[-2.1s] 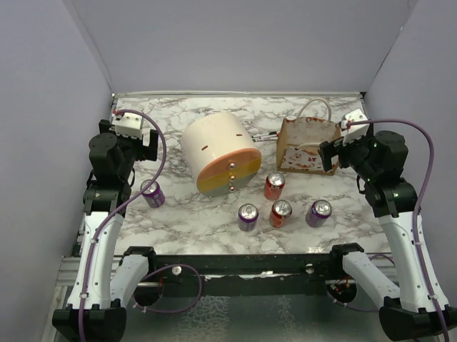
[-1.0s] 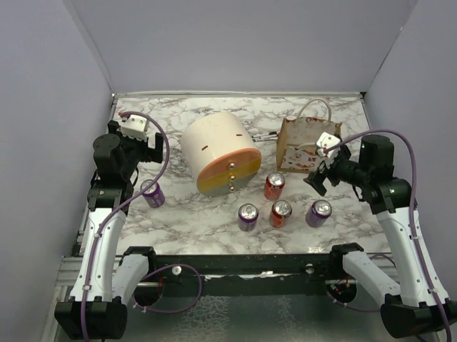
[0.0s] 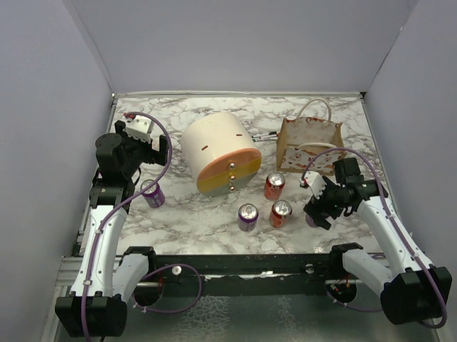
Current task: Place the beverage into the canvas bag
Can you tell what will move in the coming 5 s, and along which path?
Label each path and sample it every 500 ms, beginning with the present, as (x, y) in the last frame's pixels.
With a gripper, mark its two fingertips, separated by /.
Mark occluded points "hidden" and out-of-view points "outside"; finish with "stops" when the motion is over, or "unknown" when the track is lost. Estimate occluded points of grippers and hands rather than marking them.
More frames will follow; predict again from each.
purple soda can: (318, 213) (316, 199) (310, 158) (305, 123) (303, 132) (308, 149) (317, 164) (310, 164) (319, 160) (325, 160) (325, 161)
patterned canvas bag: (309, 145) (309, 146) (310, 146) (310, 147) (310, 147) (311, 152) (315, 167) stops
robot's left gripper: (142, 132)/(169, 142) (143, 133)/(170, 143) (146, 132)/(173, 142) (148, 132)/(174, 143) (149, 132)/(175, 143) (149, 132)/(175, 143) (150, 133)/(176, 144) (151, 133)/(176, 144) stops
robot's right gripper: (315, 223)/(327, 203) (316, 213)/(324, 198) (311, 170)/(322, 152) (307, 124)/(323, 112) (301, 134)/(314, 124) (307, 157)/(319, 146) (320, 174)/(331, 161) (309, 168)/(321, 156) (315, 162)/(329, 151) (322, 160)/(336, 151) (320, 160)/(334, 151)

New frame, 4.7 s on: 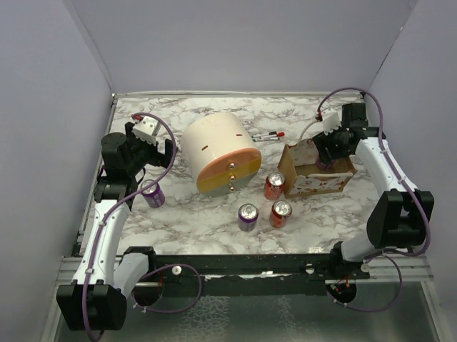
robot's right gripper: (322, 159)/(337, 150) (319, 162)/(333, 154) (320, 163)/(335, 156) (320, 161)/(337, 152) (323, 153)/(341, 143) (319, 145)/(337, 132) (295, 178)/(303, 156) (291, 213)/(293, 186) (288, 219)/(289, 193) (279, 223)/(278, 201) (277, 219)/(277, 202)

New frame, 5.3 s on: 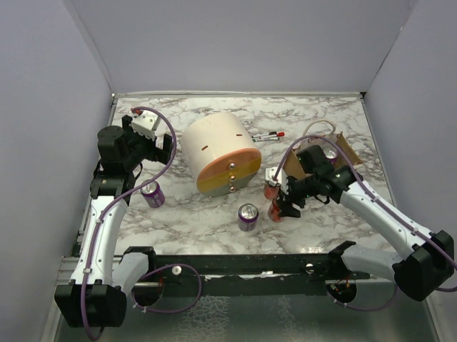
red soda can: (278, 208) (282, 175) (300, 158) (316, 155) (316, 161) (313, 162) (312, 164) (312, 163) stops
robot's right gripper: (277, 213)/(277, 195) (279, 186)/(283, 165) (302, 153)/(316, 139) (308, 149)/(323, 137) (313, 156)/(328, 147) (305, 158)/(319, 148) (302, 159)/(316, 149) stops

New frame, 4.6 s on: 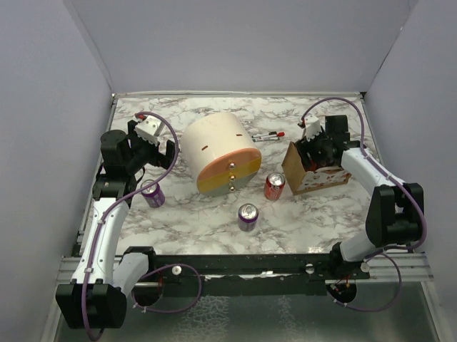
red soda can: (274, 186) (274, 186) (274, 186) (274, 186) (274, 186) (274, 186) (274, 186) (274, 186) (280, 172) (286, 158) (301, 145)
robot's right gripper: (301, 159)/(314, 150) (301, 159)/(315, 149) (301, 156)/(318, 145) (304, 149)/(321, 135) (300, 157)/(314, 141) (278, 182)/(286, 159) (273, 188)/(282, 165) (270, 191)/(278, 171) (271, 189)/(276, 174) (276, 170)/(284, 153) (299, 151)/(312, 135)

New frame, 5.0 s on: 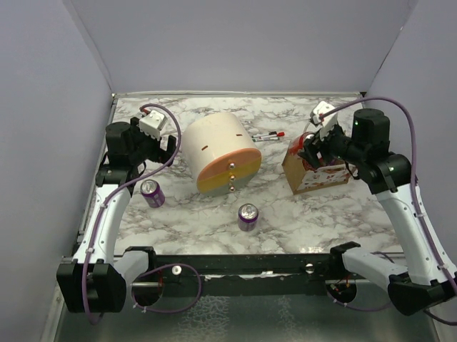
red soda can: (301, 145) (318, 141) (324, 143) (327, 147) (329, 152) (330, 156) (330, 159) (331, 161) (331, 163) stops
robot's right gripper: (299, 151)/(313, 135) (318, 144)/(335, 132) (322, 146)/(339, 134) (324, 145)/(341, 136) (320, 153)/(337, 144) (323, 158)/(338, 148) (323, 161)/(339, 151) (322, 165)/(337, 156) (323, 167)/(338, 159) (321, 169)/(336, 162) (320, 170)/(335, 164)

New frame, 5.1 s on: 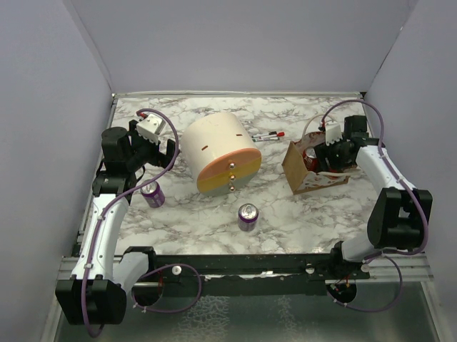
purple soda can: (248, 217) (248, 217) (248, 217) (248, 217) (248, 217) (248, 217) (248, 217) (248, 217) (248, 218) (250, 207) (278, 169)
robot's left gripper: (156, 137)/(179, 149) (156, 137)/(179, 149) (156, 137)/(179, 149) (156, 137)/(179, 149) (154, 136)/(178, 150) (145, 150)/(167, 167) (145, 158)/(168, 173) (145, 150)/(169, 164) (146, 148)/(170, 161) stops
robot's right gripper: (320, 170)/(335, 164) (320, 170)/(336, 163) (318, 172)/(338, 163) (318, 166)/(337, 156) (315, 146)/(334, 134) (280, 172)/(290, 151) (262, 214)/(259, 187) (249, 225)/(243, 201) (245, 226)/(240, 208) (248, 216)/(244, 197) (270, 174)/(276, 154)

